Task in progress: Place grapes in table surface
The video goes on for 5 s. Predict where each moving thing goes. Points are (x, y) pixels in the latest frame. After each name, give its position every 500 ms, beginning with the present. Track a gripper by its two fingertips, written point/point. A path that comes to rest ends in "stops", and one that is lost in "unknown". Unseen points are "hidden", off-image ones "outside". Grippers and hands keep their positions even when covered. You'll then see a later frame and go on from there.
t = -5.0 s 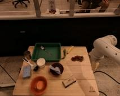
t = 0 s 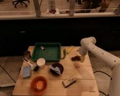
robot's right gripper: (82, 62)/(77, 52) (82, 63)/(77, 53) (82, 63)/(78, 54) (82, 64)/(78, 54) (83, 64)/(79, 55) (83, 64)/(79, 56) (82, 62)/(81, 58) (83, 59)/(83, 58) (84, 59)/(83, 56) (84, 61)/(81, 55) (84, 61)/(80, 55)

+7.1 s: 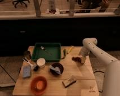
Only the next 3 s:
bunch of red grapes: (79, 60) (78, 60) (78, 58) (77, 57) (78, 54) (78, 56) (79, 59)
robot's right gripper: (82, 63)/(79, 56) (81, 61)/(80, 59) (80, 60)/(80, 59) (79, 56)/(79, 56) (79, 54)/(79, 53) (80, 55)/(79, 55) (80, 58)/(80, 57)

